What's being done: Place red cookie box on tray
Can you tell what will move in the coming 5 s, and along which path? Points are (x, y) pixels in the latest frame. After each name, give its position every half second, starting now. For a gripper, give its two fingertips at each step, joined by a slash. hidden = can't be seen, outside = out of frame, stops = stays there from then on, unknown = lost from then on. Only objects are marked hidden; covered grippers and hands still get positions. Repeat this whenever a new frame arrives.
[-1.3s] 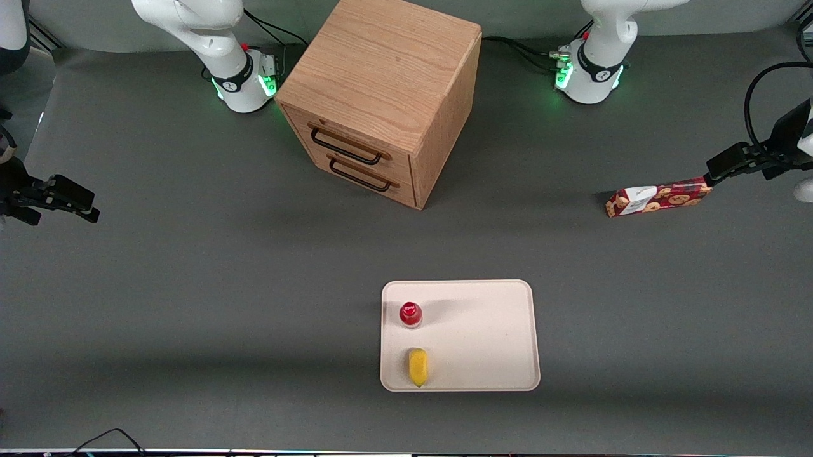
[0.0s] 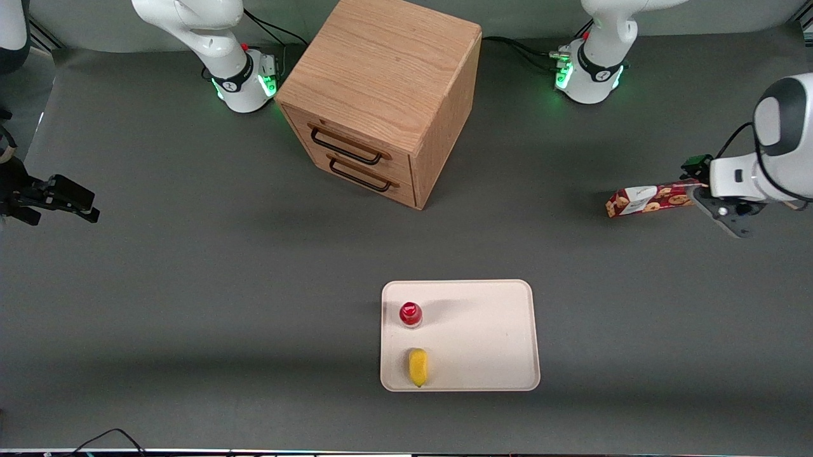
red cookie box: (658, 198) (658, 198) (658, 198) (658, 201) (656, 209) (655, 217) (628, 246) (586, 289) (544, 333) (538, 333) (533, 334)
right gripper: (736, 234)/(696, 196) (692, 215)/(672, 180) (680, 206)/(665, 177) (669, 208)/(658, 185) (671, 213)/(659, 194) (673, 219)/(660, 203) (644, 248)/(631, 237) (597, 293)/(583, 287) (550, 338)/(535, 336) (545, 338)/(530, 337) (540, 339)/(525, 337)

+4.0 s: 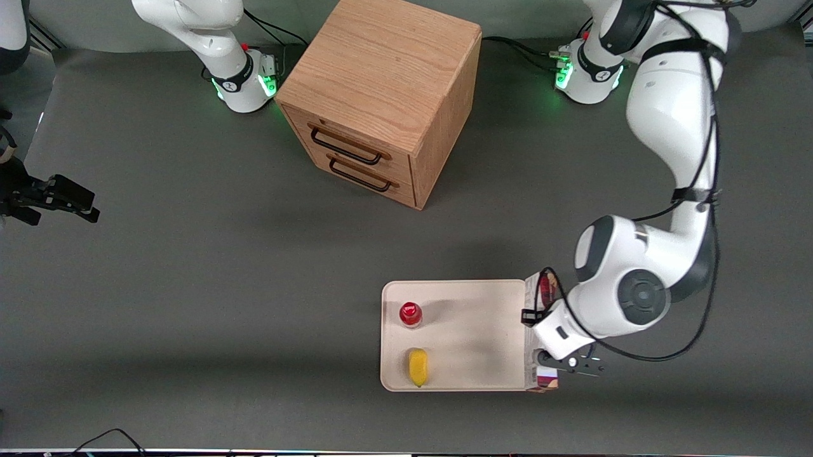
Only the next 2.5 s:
red cookie box: (544, 333) (538, 333) (533, 334) stops
right gripper: (550, 338)/(535, 336) (545, 338)/(530, 337) (540, 339)/(525, 337) (535, 339)/(520, 338) (605, 325)/(579, 320) (679, 311)/(642, 301)

